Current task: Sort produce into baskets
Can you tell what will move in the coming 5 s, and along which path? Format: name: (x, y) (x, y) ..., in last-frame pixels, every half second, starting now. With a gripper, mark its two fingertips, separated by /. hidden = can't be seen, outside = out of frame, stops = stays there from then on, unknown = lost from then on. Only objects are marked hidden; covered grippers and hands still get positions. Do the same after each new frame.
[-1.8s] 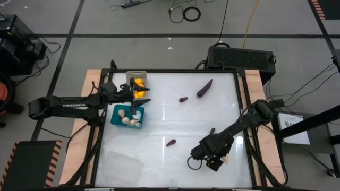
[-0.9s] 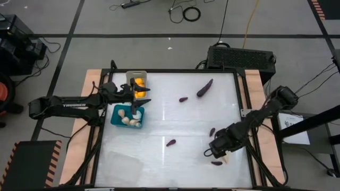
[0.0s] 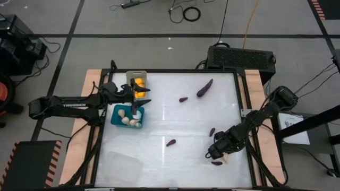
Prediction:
beige ginger piece: (225, 157) (225, 157) hidden (171, 114) (140, 115) (133, 118) (138, 120) stops
robot's left gripper: (150, 90)/(151, 100) (150, 90)/(151, 100) (150, 90)/(151, 100) (150, 91)/(151, 101) (147, 84)/(150, 93) (146, 82)/(149, 91) (145, 81)/(149, 89) (146, 83)/(149, 91) (153, 93)/(154, 102) (173, 99)/(176, 108) (200, 91)/(204, 99)
robot's right gripper: (220, 156)/(228, 153) (221, 155)/(225, 153) (209, 146)/(212, 145) (171, 113)/(172, 111) (138, 112)/(138, 109) (129, 119)/(130, 115) (131, 121)/(133, 113) (151, 131)/(153, 122) (189, 127)/(193, 118) (195, 127)/(199, 120) (201, 130)/(204, 122)

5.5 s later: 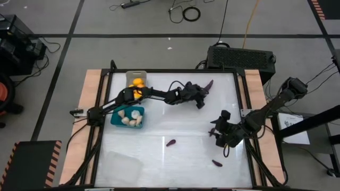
long purple eggplant: (205, 89) (207, 91) (202, 100) (174, 118) (153, 148) (131, 163) (122, 168) (121, 167) (122, 165) (121, 171) (121, 172)
robot's left gripper: (202, 89)/(206, 95) (201, 92)/(204, 96) (195, 97)/(196, 102) (166, 111)/(167, 117) (145, 145)/(145, 152) (118, 161)/(120, 168) (112, 166)/(114, 173) (114, 164)/(115, 171) (115, 161)/(117, 169) (113, 158)/(115, 170) (156, 133)/(158, 146)
robot's right gripper: (208, 131)/(210, 123) (209, 131)/(211, 122) (207, 138)/(209, 130) (202, 149)/(202, 140) (201, 157)/(199, 147) (197, 151)/(196, 141) (191, 144)/(191, 135) (189, 140)/(189, 130) (189, 140)/(190, 130) (191, 143)/(190, 134) (199, 142)/(200, 134)

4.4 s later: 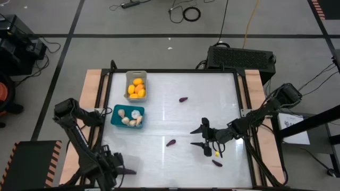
robot's left gripper: (110, 159)/(112, 172) (146, 136)/(147, 149) (179, 128)/(182, 140) (187, 132)/(190, 143) (182, 131)/(186, 141) (170, 136)/(174, 146) (169, 137)/(173, 146) (170, 140)/(170, 144) (146, 159)/(146, 162) (126, 170)/(126, 174) (125, 169)/(124, 173)
robot's right gripper: (190, 143)/(190, 133) (197, 140)/(198, 132) (205, 146)/(206, 137) (205, 145)/(206, 136) (205, 145)/(206, 136) (205, 145)/(205, 135) (205, 144)/(205, 135) (205, 144)/(205, 135) (202, 145)/(203, 136) (200, 153)/(200, 145) (203, 162)/(204, 152)

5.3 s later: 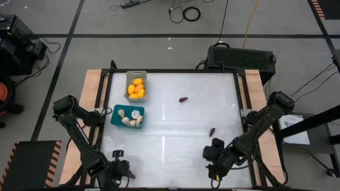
small purple eggplant: (183, 99) (183, 99) (183, 99) (183, 99) (183, 99) (183, 99) (183, 99) (183, 99) hidden (165, 110) (138, 137)
robot's left gripper: (125, 172)/(125, 175) (122, 171)/(121, 179) (135, 156)/(135, 163) (174, 121)/(175, 127) (185, 101)/(187, 108) (184, 95)/(187, 103) (181, 93)/(184, 100) (182, 96)/(183, 99) (183, 94)/(184, 96) (164, 106)/(164, 109) (136, 133)/(137, 137)
robot's right gripper: (205, 167)/(207, 157) (210, 164)/(212, 154) (209, 160)/(211, 151) (210, 155)/(211, 145) (214, 142)/(215, 133) (215, 140)/(216, 131) (215, 140)/(217, 132) (215, 140)/(217, 132) (215, 142)/(216, 133) (209, 143)/(209, 134) (200, 138)/(199, 129)

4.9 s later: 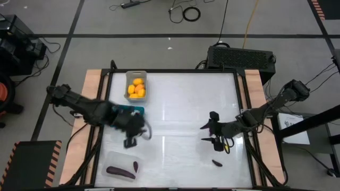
small purple eggplant: (142, 132) (127, 152) (122, 161) stops
small purple eggplant: (212, 132) (212, 132) hidden hidden hidden hidden hidden hidden (170, 147) (149, 157) (138, 159)
robot's left gripper: (141, 128)/(141, 131) (124, 151)/(125, 154) (121, 161)/(122, 164) (119, 160)/(121, 166) (136, 153)/(137, 161) (151, 137)/(152, 144) (159, 129)/(159, 136) (153, 128)/(153, 136) (146, 123)/(146, 131) (141, 120)/(141, 128) (140, 120)/(141, 128)
robot's right gripper: (201, 139)/(201, 129) (198, 135)/(196, 126) (197, 132)/(196, 122) (203, 134)/(201, 125) (210, 137)/(208, 128) (212, 140)/(209, 132) (212, 138)/(210, 131) (200, 136)/(200, 135) (169, 148)/(169, 147) (137, 163)/(137, 162) (125, 169)/(125, 166)

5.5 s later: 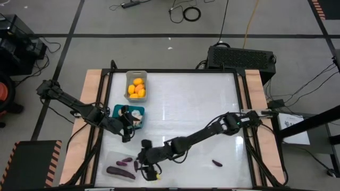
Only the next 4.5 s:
small purple eggplant: (217, 163) hidden hidden hidden hidden hidden hidden hidden (184, 164) (154, 162)
robot's left gripper: (140, 121)/(141, 128) (141, 119)/(142, 126) (153, 120)/(153, 128) (154, 122)/(154, 130) (154, 124)/(154, 131) (154, 125)/(153, 132) (153, 125)/(153, 133) (152, 125)/(151, 133) stops
robot's right gripper: (134, 169)/(134, 160) (181, 161)/(180, 152) (205, 162)/(206, 153) (211, 159)/(214, 151) (212, 163)/(215, 156) (211, 163)/(214, 156) (213, 160)/(213, 160) (204, 162)/(204, 162) (181, 165)/(181, 165) (144, 161)/(144, 161)

